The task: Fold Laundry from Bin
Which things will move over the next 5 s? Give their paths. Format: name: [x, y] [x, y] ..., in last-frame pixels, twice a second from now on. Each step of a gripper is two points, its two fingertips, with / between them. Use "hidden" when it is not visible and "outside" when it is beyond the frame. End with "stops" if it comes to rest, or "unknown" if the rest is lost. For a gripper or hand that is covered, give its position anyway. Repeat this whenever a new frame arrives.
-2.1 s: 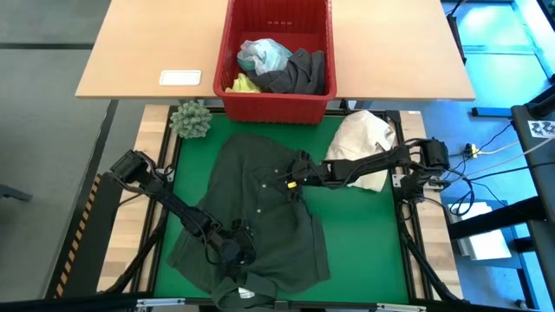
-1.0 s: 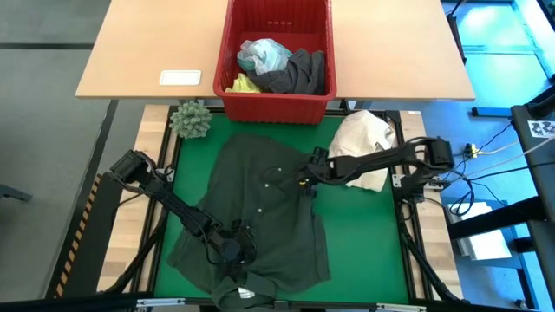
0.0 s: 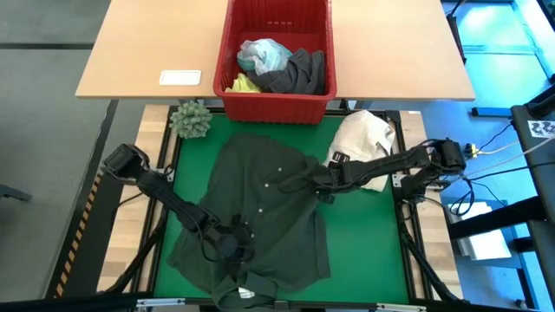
robot's left gripper: [255, 245]/[254, 253] [259, 214]/[259, 222] [255, 180]/[256, 187] [247, 175]/[249, 182] [236, 164]/[240, 170] [241, 160]/[244, 166] [235, 148]/[239, 153] [225, 153]/[229, 158] [218, 154]/[222, 159] [223, 151]/[227, 156] [226, 154]/[230, 159]
robot's right gripper: [326, 180]/[329, 171] [323, 181]/[327, 172] [319, 181]/[323, 172] [316, 181]/[320, 172] [316, 177]/[320, 168] [312, 174]/[316, 165] [293, 161]/[296, 152] [314, 148]/[319, 141] [322, 146]/[328, 139] [311, 147]/[317, 139] [305, 149]/[310, 143]

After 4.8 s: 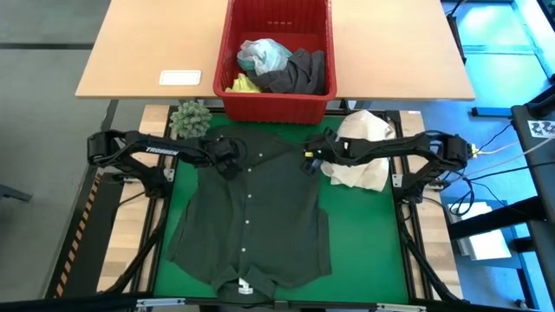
robot's left gripper: [225, 153]/[229, 158] [228, 156]/[232, 161] [227, 156]/[231, 161] [233, 156]/[237, 161] [235, 158]/[238, 163] [242, 161]/[246, 167] [260, 182]/[261, 190] [262, 205]/[263, 213] [271, 215]/[271, 223] [270, 221]/[269, 226] [269, 227]/[269, 227]
robot's right gripper: [303, 151]/[308, 144] [309, 147]/[312, 143] [314, 140]/[316, 138] [317, 140]/[319, 138] [318, 139]/[319, 138] [315, 149]/[316, 147] [310, 181]/[310, 178] [315, 212]/[315, 209] [325, 223]/[325, 220] [327, 223]/[327, 220] [322, 218]/[322, 215]

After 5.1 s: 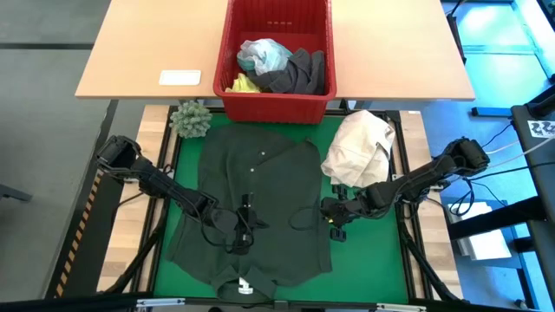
robot's left gripper: [269, 229]/[269, 229] [266, 237]/[266, 237] [274, 252]/[274, 252] [276, 249]/[275, 253] [277, 253]/[276, 259] [275, 256]/[273, 266] [277, 253]/[274, 265] [279, 246]/[276, 258] [283, 236]/[280, 247] [287, 223]/[286, 234] [293, 208]/[292, 219]
robot's right gripper: [322, 219]/[322, 217] [321, 223]/[321, 220] [325, 221]/[325, 218] [323, 223]/[323, 221] [324, 224]/[325, 217] [327, 223]/[329, 214] [322, 215]/[327, 204] [318, 216]/[320, 209] [310, 219]/[310, 218] [302, 214]/[303, 213] [300, 208]/[300, 208]

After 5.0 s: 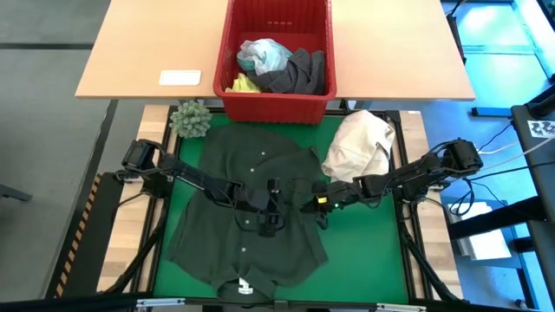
dark green button-up shirt: [251, 213] [249, 212] [249, 212] [249, 210] [248, 203] [247, 197] stops
robot's left gripper: [293, 208]/[292, 219] [283, 242]/[280, 253] [261, 255]/[258, 266] [242, 239]/[240, 250] [236, 223]/[235, 233] [236, 215]/[235, 226] [258, 245]/[255, 257] [272, 259]/[268, 270] [274, 247]/[271, 258] [272, 252]/[272, 252] [270, 260]/[270, 260]
robot's right gripper: [300, 208]/[300, 208] [302, 199]/[302, 198] [305, 201]/[305, 200] [313, 206]/[314, 205] [315, 203]/[315, 202] [315, 202]/[316, 201] [315, 202]/[316, 201] [315, 201]/[315, 200] [315, 201]/[315, 200] [315, 202]/[315, 201] [306, 204]/[306, 203]

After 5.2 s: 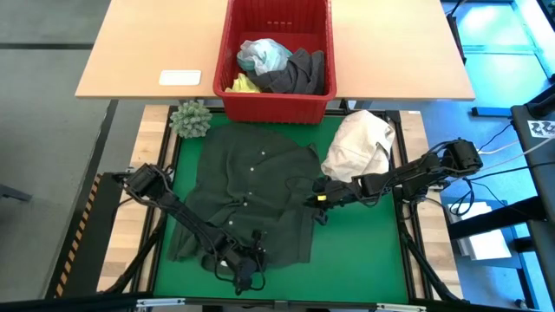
robot's right gripper: [303, 204]/[304, 203] [295, 202]/[295, 201] [299, 197]/[299, 197] [297, 194]/[298, 194] [295, 193]/[295, 190] [309, 216]/[306, 201] [307, 214]/[302, 202] [302, 213]/[297, 205] [299, 210]/[299, 210] [301, 210]/[301, 209] [305, 210]/[299, 203]

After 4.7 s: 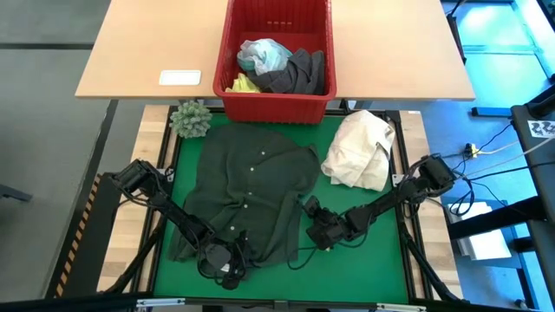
robot's left gripper: [261, 268]/[261, 268] [260, 268]/[260, 268] [260, 269]/[260, 269] [259, 270]/[259, 270] [256, 275]/[256, 275] [257, 280]/[256, 282] [254, 282]/[250, 289] [246, 280]/[242, 288] [246, 275]/[241, 284] [242, 260]/[237, 271] [245, 247]/[241, 259]
robot's right gripper: [305, 211]/[302, 207] [300, 205]/[294, 197] [292, 209]/[290, 206] [283, 208]/[283, 208] [265, 190]/[265, 190] stops

